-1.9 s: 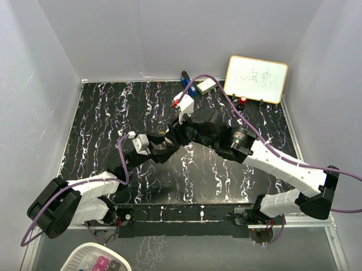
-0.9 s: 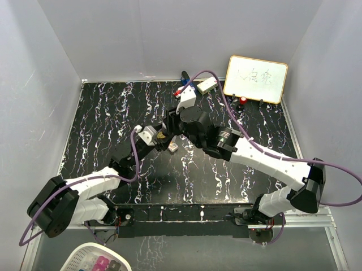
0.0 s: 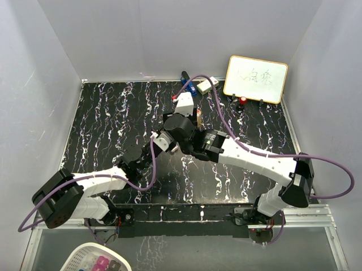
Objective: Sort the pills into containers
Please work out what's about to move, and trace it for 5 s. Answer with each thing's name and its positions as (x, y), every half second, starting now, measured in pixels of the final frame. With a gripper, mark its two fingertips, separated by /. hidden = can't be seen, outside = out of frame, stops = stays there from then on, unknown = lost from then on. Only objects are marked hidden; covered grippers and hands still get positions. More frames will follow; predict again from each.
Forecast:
dark pill bottle with white cap: hidden (180, 120) (180, 120) (180, 123) (184, 139) (188, 152) (188, 154) (188, 155) (188, 153) (187, 151) (185, 144)
robot's left gripper: (173, 122)/(181, 130) (178, 113)/(187, 123) (178, 111)/(187, 119) (179, 118)/(188, 127) (190, 139)/(193, 150) (194, 150)/(194, 163) (195, 153)/(194, 166) (195, 155)/(194, 168) (196, 154)/(195, 166) (195, 152)/(195, 165) (190, 143)/(193, 154)
robot's right gripper: (167, 123)/(183, 121) (168, 124)/(189, 120) (174, 126)/(194, 120) (189, 123)/(207, 116) (190, 138)/(204, 125) (188, 149)/(199, 132) (182, 156)/(191, 141) (181, 155)/(190, 140) (180, 155)/(188, 142) (181, 152)/(187, 144) (178, 142)/(186, 135)

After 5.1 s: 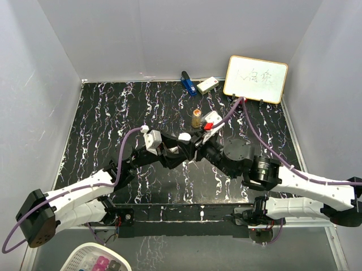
dark pill bottle with white cap: (184, 142) (175, 132) (171, 122) (169, 116) (166, 110) (169, 119) (178, 138) (187, 152) (188, 156) stops
robot's left gripper: (188, 141)/(192, 152) (175, 129)/(183, 138) (168, 121)/(177, 128) (172, 118)/(181, 124) (163, 110)/(173, 115) (164, 116)/(173, 122) (183, 137)/(187, 149) (192, 149)/(191, 163) (193, 154)/(191, 167) stops
robot's right gripper: (177, 141)/(185, 134) (168, 129)/(177, 125) (164, 118)/(175, 116) (172, 116)/(193, 113) (157, 142)/(179, 129) (174, 134)/(195, 122) (190, 145)/(202, 128) (188, 163)/(196, 143) (182, 161)/(191, 142) stops

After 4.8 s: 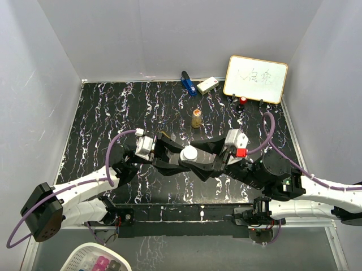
dark pill bottle with white cap: (188, 156) (188, 156) (188, 156) (188, 147) (183, 137) hidden (174, 117) (175, 121) (180, 131) (184, 136) (186, 140)
robot's left gripper: (193, 154)/(191, 167) (193, 154)/(191, 167) (194, 152)/(192, 166) (191, 143)/(192, 156) (185, 133)/(191, 144) (183, 127)/(189, 137) (173, 116)/(182, 123) (175, 118)/(184, 125) (181, 128)/(188, 138) (186, 134)/(191, 144) (190, 138)/(193, 149)
robot's right gripper: (182, 160)/(190, 143) (181, 158)/(187, 144) (181, 155)/(186, 145) (181, 145)/(188, 136) (175, 134)/(185, 128) (175, 129)/(185, 124) (173, 136)/(191, 127) (191, 130)/(211, 123) (185, 139)/(206, 129) (181, 144)/(202, 131) (177, 146)/(197, 134)

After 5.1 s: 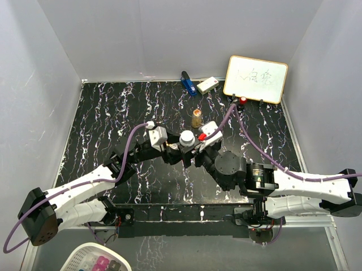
dark pill bottle with white cap: (187, 141) (187, 141) (186, 140) (187, 136) (192, 115) hidden hidden hidden hidden (169, 110) (169, 110)
robot's left gripper: (190, 139)/(193, 150) (191, 139)/(194, 151) (191, 139)/(194, 150) (184, 129)/(193, 151) (166, 127)/(182, 143) (150, 128)/(169, 139) (147, 130)/(167, 140) (146, 131)/(165, 140) stops
robot's right gripper: (178, 145)/(197, 134) (180, 144)/(194, 136) (180, 143)/(193, 136) (181, 140)/(193, 133) (193, 110)/(206, 107) (181, 107)/(190, 104) (171, 107)/(180, 103) (166, 106)/(175, 103) (165, 108)/(173, 105) (165, 110)/(175, 106) (162, 113)/(178, 107)

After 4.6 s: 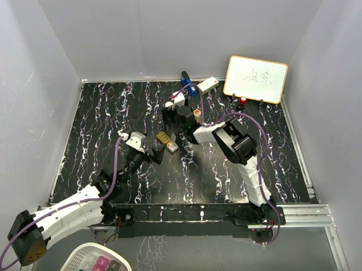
robot's left gripper: (147, 133)/(166, 143) (146, 133)/(165, 142) (136, 131)/(156, 134) (142, 126)/(160, 128) (143, 135)/(161, 138) (147, 137)/(164, 140) (147, 137)/(164, 140) (147, 134)/(164, 137) stops
robot's right gripper: (162, 112)/(178, 106) (162, 112)/(179, 104) (172, 100)/(182, 97) (178, 119)/(181, 118) (177, 131)/(183, 129) (178, 130)/(182, 129) (178, 135)/(181, 134) (178, 137)/(181, 137) (178, 138)/(181, 137) (176, 137)/(179, 136) (172, 136)/(175, 135)

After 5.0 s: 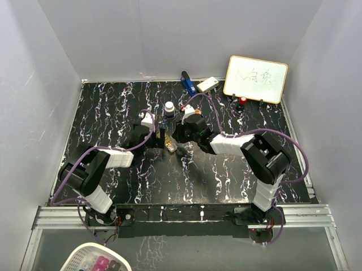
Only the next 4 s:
robot's left gripper: (146, 134)/(164, 137) (146, 134)/(164, 137) (146, 134)/(163, 137) (145, 134)/(163, 137) (145, 134)/(163, 137) (145, 134)/(163, 137) (145, 134)/(163, 137) (143, 132)/(161, 134) (132, 128)/(151, 128)
robot's right gripper: (172, 136)/(175, 135) (167, 141)/(169, 140) (165, 141)/(167, 141) (167, 142)/(169, 141) (166, 139)/(168, 138) (165, 141)/(167, 140) (166, 148)/(168, 148) (162, 129)/(170, 125) (198, 111)/(219, 110)

